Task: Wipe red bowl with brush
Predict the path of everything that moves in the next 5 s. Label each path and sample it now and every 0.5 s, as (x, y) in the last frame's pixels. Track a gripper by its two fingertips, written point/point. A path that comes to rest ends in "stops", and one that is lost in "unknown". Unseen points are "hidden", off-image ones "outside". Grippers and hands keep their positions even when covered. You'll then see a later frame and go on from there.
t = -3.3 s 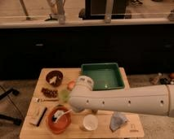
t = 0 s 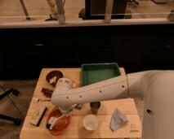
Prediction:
white dish brush: (63, 116) (63, 115) (66, 114) (67, 115) (68, 115) (66, 113) (66, 113) (70, 114) (72, 113) (72, 114) (72, 114)
robot's right gripper: (67, 115)/(66, 113) (67, 115)/(66, 113) (70, 114)/(68, 112) (71, 115)/(69, 113) (74, 114)/(73, 112) (72, 111)/(71, 109) (68, 113)/(67, 111) (76, 114)/(75, 112) (75, 111)/(74, 109) (70, 111)/(69, 110) (74, 115)/(73, 114)

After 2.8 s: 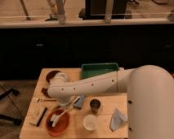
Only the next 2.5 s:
white dish brush: (64, 112) (69, 115) (72, 113) (72, 113) (72, 114) (72, 115)
robot's right gripper: (68, 112)/(67, 110) (73, 114)/(71, 113) (76, 112)/(75, 110) (71, 110)/(70, 108) (72, 115)/(70, 113) (76, 114)/(75, 112)

